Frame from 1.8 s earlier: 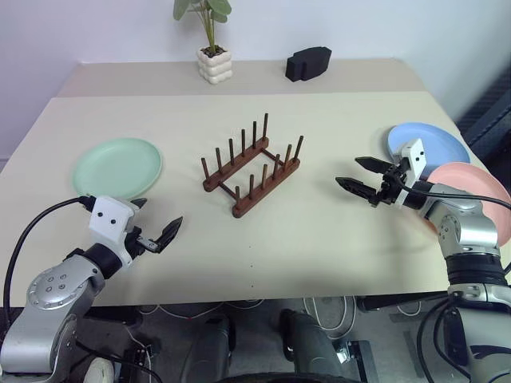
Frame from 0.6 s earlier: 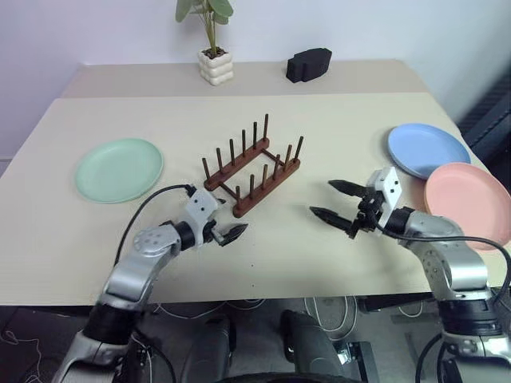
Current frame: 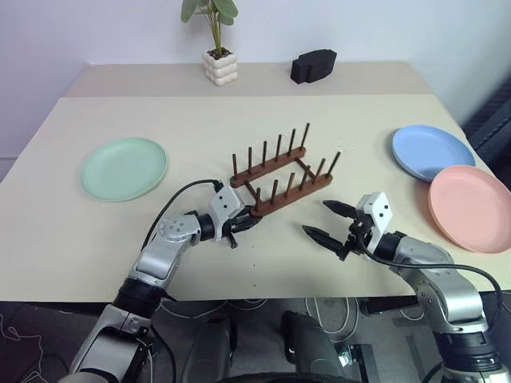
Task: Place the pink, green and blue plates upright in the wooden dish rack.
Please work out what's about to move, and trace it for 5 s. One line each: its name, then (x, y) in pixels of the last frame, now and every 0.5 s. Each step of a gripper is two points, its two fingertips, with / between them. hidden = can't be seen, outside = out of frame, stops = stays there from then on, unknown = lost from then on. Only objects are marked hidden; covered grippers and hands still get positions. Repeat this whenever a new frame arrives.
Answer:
wooden dish rack: (283, 175) (302, 188) (310, 193) (310, 193) (304, 182) (300, 174) stops
pink plate: (473, 208) (473, 208) (473, 208) (473, 208) (473, 208) (473, 208) (473, 208) (475, 209) (454, 169) (416, 101) (379, 54)
left gripper: (255, 207)/(263, 216) (261, 210)/(265, 223) (256, 221)/(258, 230) (256, 237)/(258, 240) (260, 217)/(262, 219) (262, 208)/(263, 211) (284, 224)/(286, 227) (301, 236)/(302, 240) (299, 235)/(301, 239) (297, 229)/(298, 232) (292, 223)/(294, 226)
right gripper: (302, 226)/(323, 202) (306, 246)/(327, 221) (323, 248)/(336, 232) (344, 239)/(346, 235) (337, 219)/(339, 216) (337, 207)/(342, 201) (384, 218)/(408, 203) (412, 225)/(440, 214) (404, 190)/(426, 182) (390, 129)/(410, 122) (374, 80)/(390, 74)

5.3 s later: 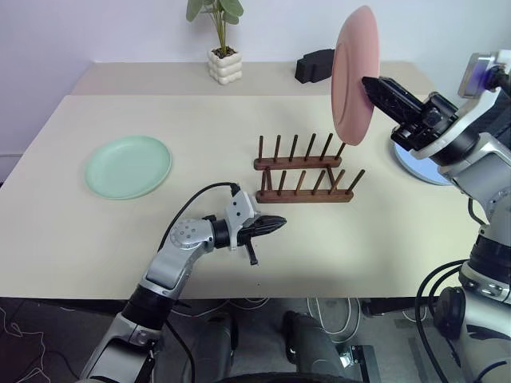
pink plate: (355, 76) (355, 101) (362, 112) (354, 139) (353, 143) stops
green plate: (125, 168) (125, 168) (125, 168) (125, 168) (125, 168) (125, 168) (126, 169) (127, 170) (139, 150) (193, 76) (240, 81)
left gripper: (285, 219)/(287, 221) (280, 214)/(282, 217) (279, 214)/(281, 217) (279, 214)/(280, 217) (277, 214)/(278, 217) (181, 179)/(203, 184) (109, 162)/(137, 168) (94, 172)/(108, 177) (92, 153)/(96, 154) (134, 60)/(140, 59) (184, 53)/(192, 53)
right gripper: (362, 78)/(368, 77) (365, 98)/(370, 97) (375, 105)/(380, 105) (374, 119)/(379, 118) (417, 99)/(423, 98) (364, 146)/(372, 121) (301, 194)/(310, 154) (285, 209)/(293, 171) (271, 210)/(279, 173) (250, 174)/(260, 134) (232, 161)/(237, 128)

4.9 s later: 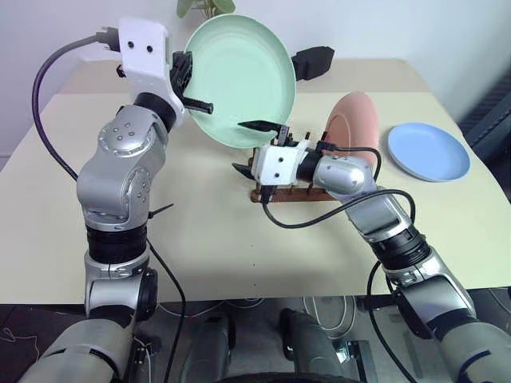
green plate: (239, 81) (243, 82) (240, 86) (274, 45) (303, 81) (309, 98) (309, 113) (308, 126) (310, 139) stops
left gripper: (184, 53)/(191, 53) (188, 54)/(195, 54) (97, 6)/(152, 0) (106, 81)/(153, 87) (220, 177)/(244, 206) (244, 196)/(266, 227) (250, 201)/(270, 232) (252, 199)/(272, 229) stops
right gripper: (232, 164)/(238, 124) (233, 149)/(232, 144) (234, 149)/(233, 144) (261, 89)/(269, 83) (305, 91)/(313, 89) (313, 98)/(319, 97) (313, 106)/(318, 105) (311, 109)/(317, 109) (309, 108)/(316, 107) (341, 92)/(356, 88) (421, 55)/(456, 45)

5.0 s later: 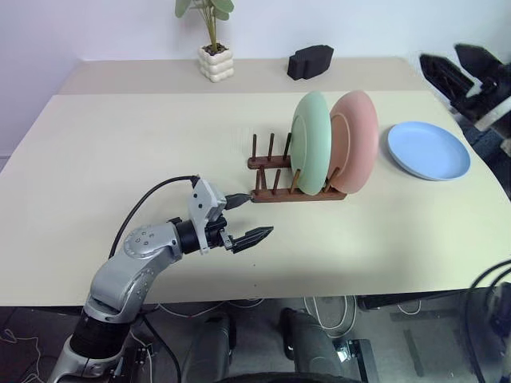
blue plate: (430, 152) (436, 150) (443, 147) (421, 113) (351, 34) (290, 26) (278, 76) (271, 112) (270, 127) (269, 142) (269, 144)
left gripper: (253, 196)/(274, 227) (254, 196)/(275, 227) (255, 196)/(275, 227) (253, 196)/(274, 227) (248, 194)/(271, 224) (242, 193)/(264, 222) (231, 192)/(253, 219) (224, 191)/(247, 217) (224, 191)/(248, 217) (225, 191)/(248, 218) (220, 191)/(244, 215)
right gripper: (421, 55)/(456, 45) (425, 108)/(453, 98) (418, 146)/(434, 138) (396, 125)/(404, 120) (344, 36)/(352, 34) (293, 23)/(302, 21) (280, 76)/(287, 74) (271, 109)/(277, 108) (271, 109)/(279, 108) (271, 108)/(280, 107) (377, 101)/(406, 96)

